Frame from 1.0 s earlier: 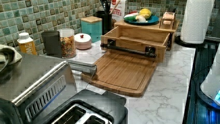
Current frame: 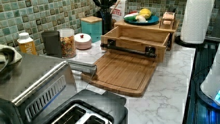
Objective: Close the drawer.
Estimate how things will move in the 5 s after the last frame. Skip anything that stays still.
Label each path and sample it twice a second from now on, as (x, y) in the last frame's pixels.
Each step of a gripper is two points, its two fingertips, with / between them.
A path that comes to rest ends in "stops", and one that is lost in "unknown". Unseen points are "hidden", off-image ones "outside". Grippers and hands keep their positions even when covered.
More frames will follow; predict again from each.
wooden drawer with black handle: (136, 43) (136, 43) (136, 43) (136, 43) (136, 43) (136, 43) (136, 43) (137, 42) (140, 38) (144, 34) (144, 34)
black robot gripper: (107, 25)/(109, 24) (110, 30)/(112, 30) (115, 41)/(117, 41) (114, 48)/(116, 47) (117, 57)/(119, 57) (122, 63)/(125, 63) (122, 61)/(124, 61) (123, 57)/(125, 57) (126, 52)/(129, 52) (133, 44)/(135, 43) (135, 40)/(137, 39)

